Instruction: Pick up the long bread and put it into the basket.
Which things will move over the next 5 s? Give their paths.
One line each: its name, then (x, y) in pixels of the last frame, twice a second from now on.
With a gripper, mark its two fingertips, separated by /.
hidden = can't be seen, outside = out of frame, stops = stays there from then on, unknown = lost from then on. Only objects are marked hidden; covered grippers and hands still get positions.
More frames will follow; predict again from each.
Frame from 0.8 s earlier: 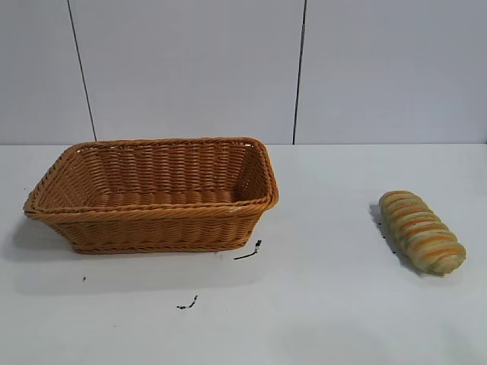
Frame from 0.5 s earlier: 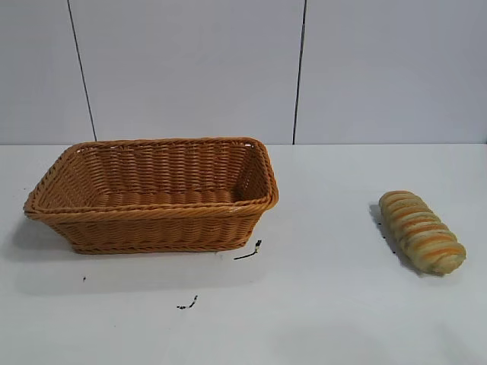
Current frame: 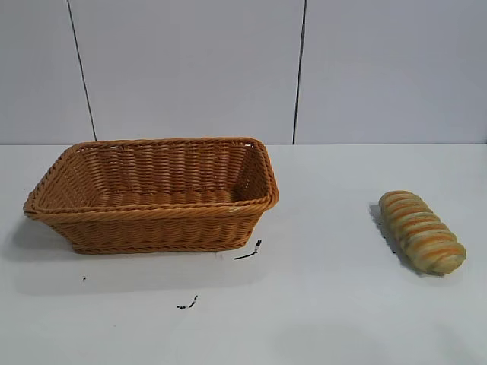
long striped bread: (422, 232) (422, 232) (422, 232) (422, 232) (422, 232) (422, 232) (422, 232) (422, 232) (430, 195) (348, 151) (250, 107)
black robot gripper: outside outside outside (431, 183)/(485, 180) (409, 195)/(484, 194) (389, 193)/(461, 186) (381, 216)/(450, 209) (388, 235)/(439, 226) (407, 199)/(441, 192) (330, 158)/(355, 150) (235, 118)/(253, 108)

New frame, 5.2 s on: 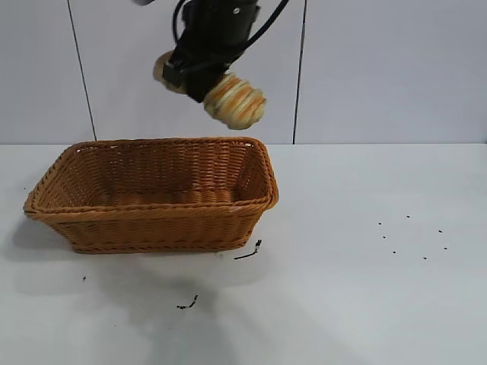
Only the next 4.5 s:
long striped bread: (210, 90) (160, 140) (154, 184) (147, 204) stops
black robot gripper: (196, 102)/(212, 91) (152, 164)/(164, 151) (147, 206)/(160, 190) (146, 193)/(170, 177) (197, 119)/(245, 105) (269, 83)/(326, 73) (356, 74)/(412, 67) (431, 66)/(485, 61) outside outside

